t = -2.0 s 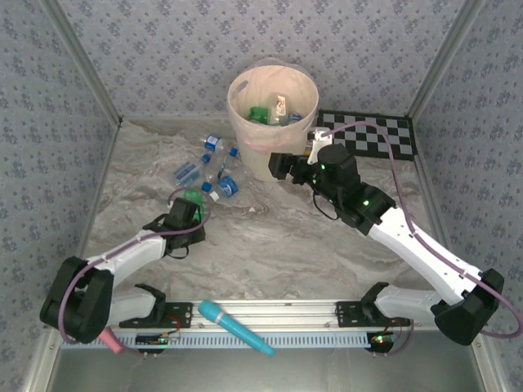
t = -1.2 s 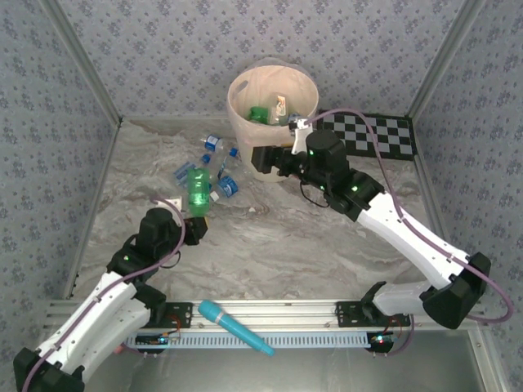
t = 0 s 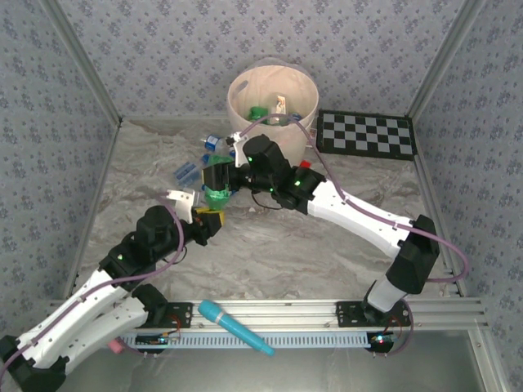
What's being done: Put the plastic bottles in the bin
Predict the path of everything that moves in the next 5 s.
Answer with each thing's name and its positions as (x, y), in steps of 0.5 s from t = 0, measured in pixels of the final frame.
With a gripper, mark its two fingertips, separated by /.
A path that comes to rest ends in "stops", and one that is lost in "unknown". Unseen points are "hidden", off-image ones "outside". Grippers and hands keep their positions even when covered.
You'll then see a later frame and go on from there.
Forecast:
green bottle with yellow cap: (217, 185) (229, 178) (263, 142) (290, 103) hidden (283, 115) hidden hidden (285, 115) stops
robot's left gripper: (215, 211)/(220, 212) (207, 204)/(226, 209) (192, 199)/(217, 204) (191, 202)/(217, 206) (184, 206)/(210, 211) (181, 207)/(207, 211) (183, 207)/(211, 209) (189, 208)/(218, 207) (196, 204)/(223, 202) (205, 191)/(230, 188) (212, 188)/(234, 186)
robot's right gripper: (205, 174)/(223, 170) (211, 171)/(226, 168) (263, 131)/(280, 131) (276, 69)/(298, 63) (277, 62)/(295, 54) (263, 77)/(293, 61) (239, 89)/(272, 72) (252, 130)/(285, 120) (292, 165)/(323, 160) (302, 173)/(333, 171) (297, 175)/(327, 172)

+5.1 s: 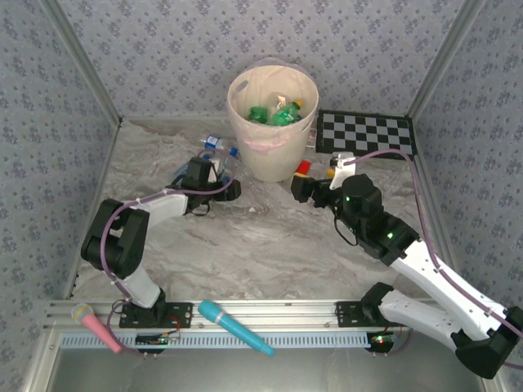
clear bottle with white cap: (231, 184) (238, 185) (239, 187) (236, 183) (232, 179) (213, 178) (197, 179) (196, 181) (206, 172) (239, 135) (273, 89)
robot's left gripper: (215, 189)/(237, 188) (221, 199)/(240, 198) (225, 204)/(236, 204) (228, 204)/(234, 204) (224, 202)/(230, 202) (204, 197)/(211, 198) (196, 205)/(202, 206) (196, 207)/(202, 208) (189, 207)/(212, 210) (185, 204)/(210, 207) (183, 206)/(207, 208)
robot's right gripper: (297, 175)/(327, 172) (297, 174)/(327, 172) (297, 176)/(326, 174) (297, 176)/(327, 174) (289, 178)/(318, 175) (228, 168)/(255, 162) (184, 173)/(210, 166) (184, 181)/(201, 176) (189, 180)/(204, 176) (235, 132)/(252, 129) (267, 75)/(289, 70)

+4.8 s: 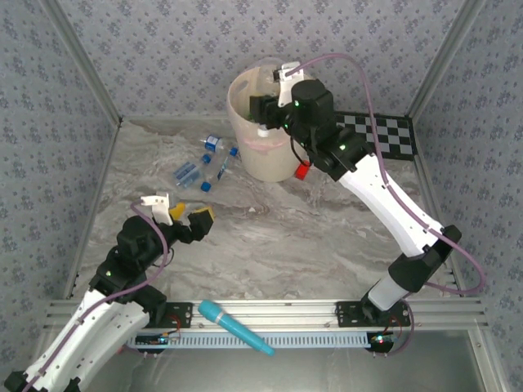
green bottle with yellow cap: hidden (285, 115) (285, 115) (285, 115) (283, 117) (283, 117) (278, 117) (269, 118) stops
clear bottle with white cap: (266, 99) (281, 80) (287, 81) (295, 90) (296, 102) (295, 105) (294, 105) (292, 106) (292, 103) stops
robot's right gripper: (256, 96)/(277, 92) (270, 66)/(291, 60) (278, 71)/(297, 64) (274, 79)/(304, 65) (268, 88)/(298, 75) (289, 87)/(319, 86) (276, 91)/(306, 88) (267, 101)/(295, 95) (263, 97)/(292, 90) (271, 120)/(300, 113) (284, 165)/(311, 156)

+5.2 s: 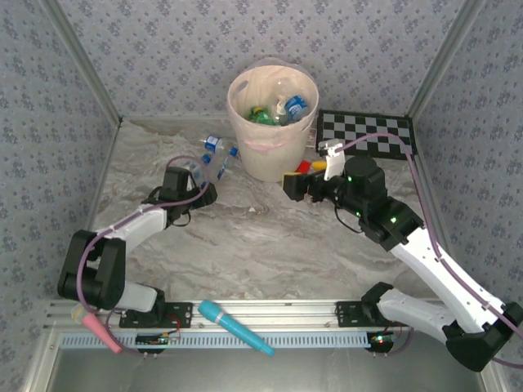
robot's left gripper: (189, 198)/(211, 191) (200, 187)/(219, 183) (209, 185)/(224, 182) (213, 185)/(224, 183) (215, 189)/(226, 187) (217, 187)/(223, 187) (207, 189)/(214, 189) (208, 196)/(215, 198) (209, 201)/(215, 203) (214, 201)/(220, 203) (214, 198)/(222, 201)
robot's right gripper: (285, 174)/(312, 166) (292, 177)/(320, 169) (292, 178)/(320, 169) (293, 178)/(321, 170) (296, 178)/(324, 170) (296, 178)/(324, 171) (263, 152)/(288, 146) (205, 151)/(227, 145) (201, 158)/(224, 152) (206, 159)/(226, 155) (206, 159)/(221, 155)

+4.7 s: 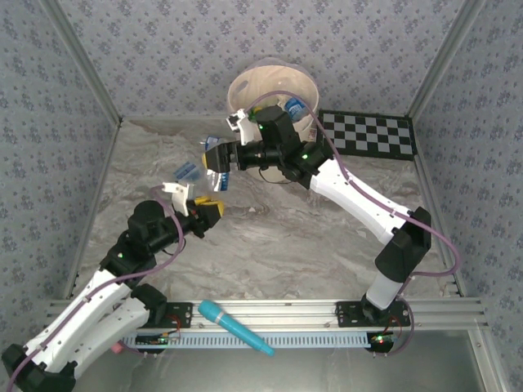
clear blue-capped bottle with narrow label: (217, 172) (212, 172) (232, 149) (253, 123) (276, 84) (267, 75) (256, 97) (254, 101) stops
robot's left gripper: (215, 200)/(221, 202) (208, 196)/(227, 203) (203, 194)/(225, 201) (201, 196)/(223, 203) (199, 197)/(222, 204) (190, 200)/(214, 207) (185, 201)/(209, 208) (184, 201)/(210, 204) (176, 201)/(204, 194) (175, 184)/(201, 172) (169, 171)/(194, 158)
robot's right gripper: (204, 159)/(221, 156) (210, 154)/(223, 151) (229, 137)/(243, 135) (261, 100)/(275, 102) (298, 58)/(310, 66) (279, 55)/(289, 68) (277, 50)/(298, 69) (271, 70)/(298, 82) (284, 103)/(313, 107) (280, 110)/(308, 106) (284, 119)/(311, 112)

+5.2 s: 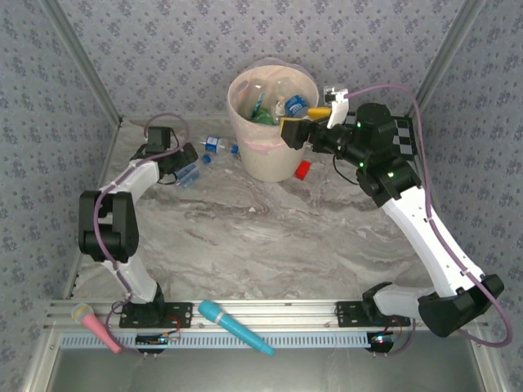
blue-capped bottle with pale blue label: (190, 171) (190, 171) (196, 176) (198, 175) (197, 173) (205, 172) (215, 174) (210, 185) (210, 188) (214, 183) (231, 159)
robot's left gripper: (166, 168)/(189, 155) (171, 166)/(192, 154) (185, 178)/(206, 170) (186, 188)/(208, 184) (192, 186)/(205, 183) (200, 185)/(214, 183) (207, 189)/(222, 191) (203, 197)/(217, 202) (202, 197)/(217, 202) (195, 196)/(223, 205) (171, 193)/(199, 200)
robot's right gripper: (282, 120)/(308, 113) (275, 122)/(299, 117) (272, 122)/(295, 116) (273, 121)/(296, 116) (273, 121)/(296, 115) (265, 127)/(288, 121) (239, 139)/(256, 134) (206, 154)/(222, 150) (203, 160)/(213, 158) (207, 157)/(214, 155) (248, 115)/(254, 115)

